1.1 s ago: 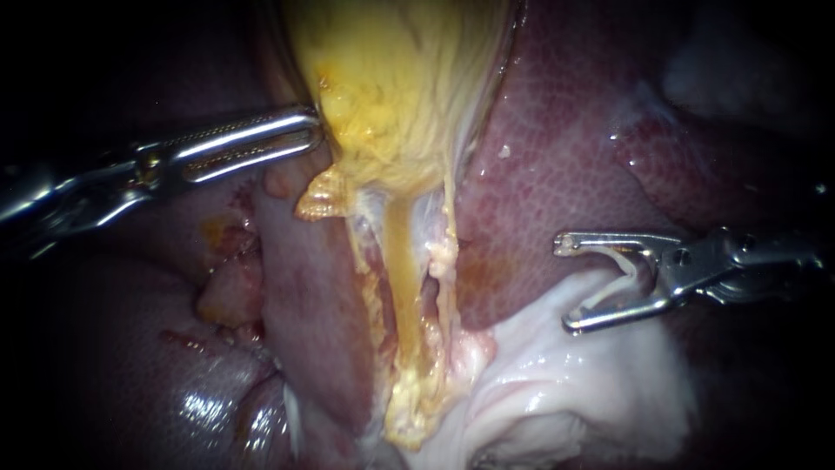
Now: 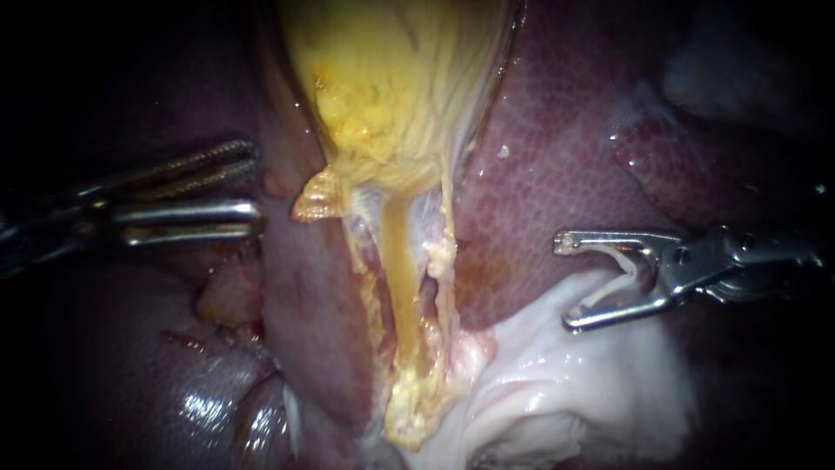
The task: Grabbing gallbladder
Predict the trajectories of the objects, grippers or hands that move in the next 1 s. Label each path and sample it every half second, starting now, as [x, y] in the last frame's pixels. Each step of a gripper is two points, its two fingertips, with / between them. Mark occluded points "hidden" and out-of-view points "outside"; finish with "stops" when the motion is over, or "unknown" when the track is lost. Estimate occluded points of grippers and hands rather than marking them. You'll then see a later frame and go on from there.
left gripper: [252, 151]/[260, 218] [311, 157]/[321, 218] [337, 185]/[346, 200]

